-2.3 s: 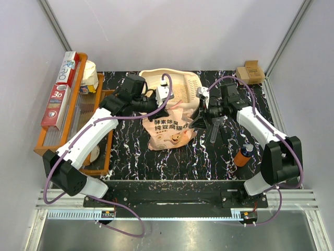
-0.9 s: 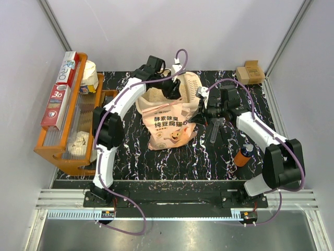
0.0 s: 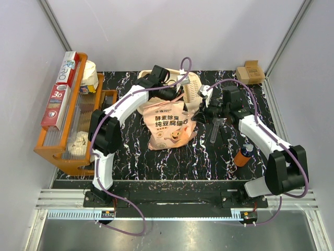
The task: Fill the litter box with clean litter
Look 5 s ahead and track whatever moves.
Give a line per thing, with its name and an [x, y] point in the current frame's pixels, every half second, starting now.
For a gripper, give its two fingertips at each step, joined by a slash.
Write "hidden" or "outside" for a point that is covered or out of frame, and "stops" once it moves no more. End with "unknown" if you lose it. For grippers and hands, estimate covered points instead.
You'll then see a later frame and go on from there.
robot's left gripper: [188, 111]/[188, 112] [188, 110]/[188, 112] [187, 109]/[188, 111] [185, 110]/[186, 111] [180, 112]/[181, 113] [179, 113]/[179, 114] [165, 97]/[169, 101] [133, 99]/[142, 106] [149, 107]/[154, 111] [160, 114]/[163, 117] [156, 115]/[156, 115]
robot's right gripper: [192, 118]/[192, 117] [191, 118]/[194, 113] [191, 115]/[195, 110] [189, 116]/[192, 110] [187, 116]/[187, 110] [186, 116]/[185, 113] [185, 113]/[185, 113] [187, 114]/[187, 114] [188, 114]/[188, 114] [188, 116]/[188, 116] [189, 117]/[189, 117]

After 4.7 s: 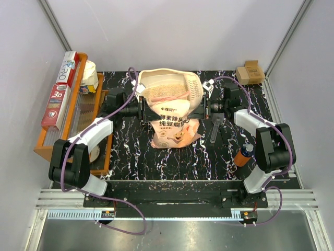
pink cat litter bag: [173, 121] [172, 119] [173, 122] [173, 126] [173, 126] [173, 126] [174, 128] [174, 130] stops
robot's left gripper: [160, 116]/[161, 117] [155, 115]/[155, 115] [156, 118]/[156, 118] [156, 123]/[156, 123] [147, 122]/[152, 119] [150, 103]/[154, 114] [176, 117]/[174, 129] [177, 120]/[175, 128] [176, 124]/[175, 126] stops
robot's right gripper: [188, 117]/[188, 116] [189, 114]/[189, 114] [189, 114]/[189, 114] [190, 122]/[190, 122] [190, 123]/[190, 123] [190, 122]/[190, 122] [190, 122]/[190, 122] [190, 122]/[190, 122] [195, 112]/[195, 116] [198, 115]/[200, 108] [191, 124]/[191, 115]

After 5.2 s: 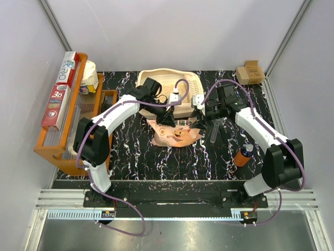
pink cat litter bag: [175, 132] [176, 132] [171, 132] [168, 133] stops
black bag clip: [224, 136] [224, 136] [224, 136] [224, 136] [224, 136] [224, 136] [224, 136] [224, 136] [224, 136] [217, 129] [197, 126]
robot's left gripper: [176, 125]/[176, 126] [167, 122]/[167, 125] [154, 125]/[154, 125] [164, 119]/[165, 124] [176, 122]/[176, 123] stops
robot's right gripper: [190, 126]/[189, 118] [189, 122]/[189, 122] [184, 121]/[184, 121] [180, 122]/[180, 122] [180, 121]/[180, 121] [217, 107]/[221, 105] [228, 129]/[234, 129] [229, 133]/[233, 134] [228, 137]/[228, 137] [228, 120]/[228, 120] [201, 127]/[201, 127]

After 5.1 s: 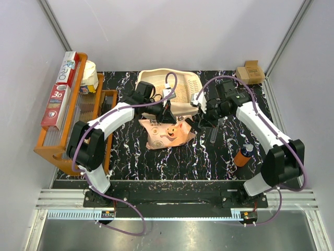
robot's left gripper: [176, 122]/[176, 122] [178, 118]/[179, 122] [184, 117]/[185, 119] [183, 112]/[186, 123] [182, 102]/[183, 116] [187, 111]/[187, 119] [187, 117]/[187, 118] stops
robot's right gripper: [199, 126]/[199, 126] [195, 123]/[195, 123] [195, 123]/[195, 123] [194, 122]/[194, 122] [195, 123]/[195, 123] [195, 124]/[195, 124] [195, 124]/[195, 124] [202, 117]/[207, 111] [197, 126]/[198, 122] [194, 128]/[195, 125] [194, 125]/[194, 125]

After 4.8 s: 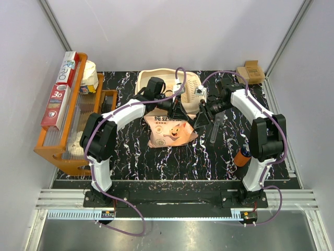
black bag clip: [192, 123] [193, 123] [203, 117] [200, 116] [198, 116] [198, 118] [197, 120] [187, 121] [179, 120] [176, 120] [176, 120]
robot's left gripper: [189, 118]/[189, 119] [189, 115]/[189, 119] [187, 116]/[187, 116] [187, 119]/[187, 119] [187, 120]/[187, 121] [187, 120]/[187, 120] [187, 119]/[187, 120] [171, 120]/[172, 123] [170, 124]/[170, 125] stops
robot's right gripper: [194, 127]/[195, 124] [197, 124]/[197, 124] [208, 120]/[208, 120] [207, 118]/[207, 118] [205, 119]/[205, 119] [205, 121]/[205, 121] [204, 122]/[204, 122] [200, 121]/[200, 121] [192, 120]/[192, 120] [189, 120]/[189, 120] [187, 121]/[187, 121]

